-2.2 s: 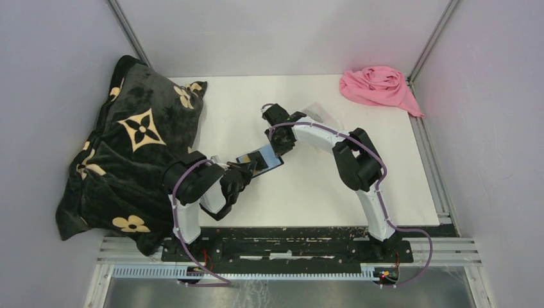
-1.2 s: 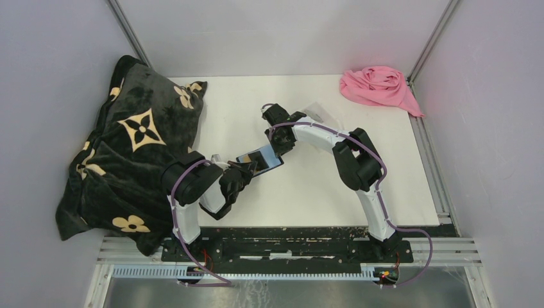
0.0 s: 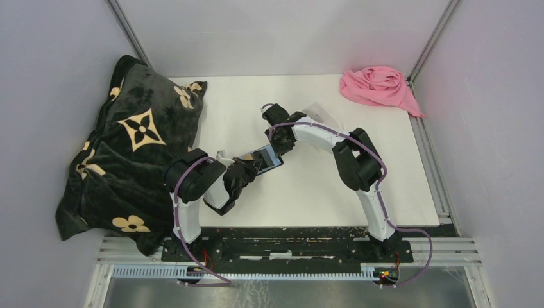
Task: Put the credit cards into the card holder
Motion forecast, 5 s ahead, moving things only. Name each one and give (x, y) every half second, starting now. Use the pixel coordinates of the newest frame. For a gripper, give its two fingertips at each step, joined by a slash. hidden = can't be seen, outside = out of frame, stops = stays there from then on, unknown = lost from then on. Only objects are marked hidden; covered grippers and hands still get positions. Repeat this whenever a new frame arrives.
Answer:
robot's left gripper: (262, 160)/(262, 160) (264, 160)/(266, 156) (259, 165)/(266, 159) (253, 167)/(260, 163) (253, 166)/(257, 164) (255, 164)/(259, 162) (256, 163)/(260, 161) (257, 163)/(261, 160) (248, 160)/(256, 156) (237, 151)/(250, 144) (230, 150)/(250, 140)
robot's right gripper: (277, 156)/(280, 155) (277, 156)/(280, 155) (276, 156)/(280, 154) (274, 157)/(278, 156) (274, 158)/(278, 156) (274, 158)/(278, 156) (274, 157)/(278, 156) (274, 158)/(278, 156) (277, 157)/(283, 154) (270, 137)/(280, 132) (287, 100)/(300, 98)

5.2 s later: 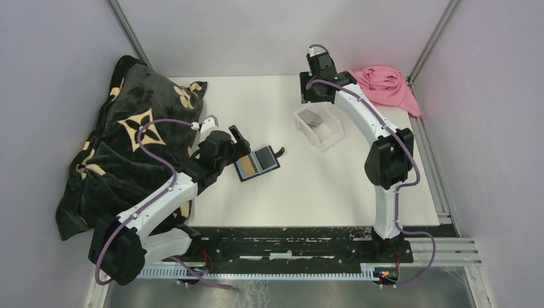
clear plastic tray: (320, 126) (320, 126) (320, 126) (315, 127) (313, 128) (308, 130) (303, 131) stops
stack of cards: (311, 117) (311, 117) (311, 117) (308, 119) (306, 119) (303, 120) (299, 121) stops
white credit card with black stripe: (314, 116) (314, 116) (314, 116) (311, 117) (309, 118) (305, 119) (301, 119) stops
robot's left gripper: (227, 153)/(246, 143) (225, 166)/(243, 156) (230, 171)/(246, 161) (232, 174)/(249, 165) (235, 171)/(251, 161) stops
robot's right gripper: (303, 100)/(316, 98) (306, 110)/(318, 108) (308, 114)/(320, 114) (304, 113)/(313, 113) (303, 113)/(308, 113) (300, 114)/(305, 114) (296, 116)/(300, 117) (294, 116)/(298, 116) (294, 115)/(298, 116) (295, 114)/(299, 114) (300, 115)/(305, 115)

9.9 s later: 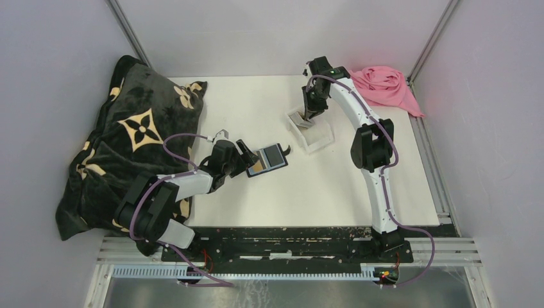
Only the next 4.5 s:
white credit card with black stripe: (307, 115) (309, 111) (309, 111) (312, 110) (314, 108) (315, 108) (302, 126) (283, 157) (279, 162) (274, 167)
robot's left gripper: (244, 166)/(258, 158) (244, 166)/(258, 158) (245, 166)/(258, 158) (245, 166)/(258, 158) (241, 168)/(255, 160) (239, 162)/(253, 153) (250, 151)/(265, 148) (263, 157)/(274, 159) (269, 163)/(275, 166) (271, 165)/(272, 165)
robot's right gripper: (306, 117)/(309, 117) (310, 114)/(313, 114) (311, 113)/(313, 113) (312, 112)/(312, 112) (316, 111)/(316, 111) (321, 101)/(321, 101) (305, 124)/(305, 124) (291, 159)/(291, 159) (284, 161)/(284, 161) (281, 162)/(281, 162)

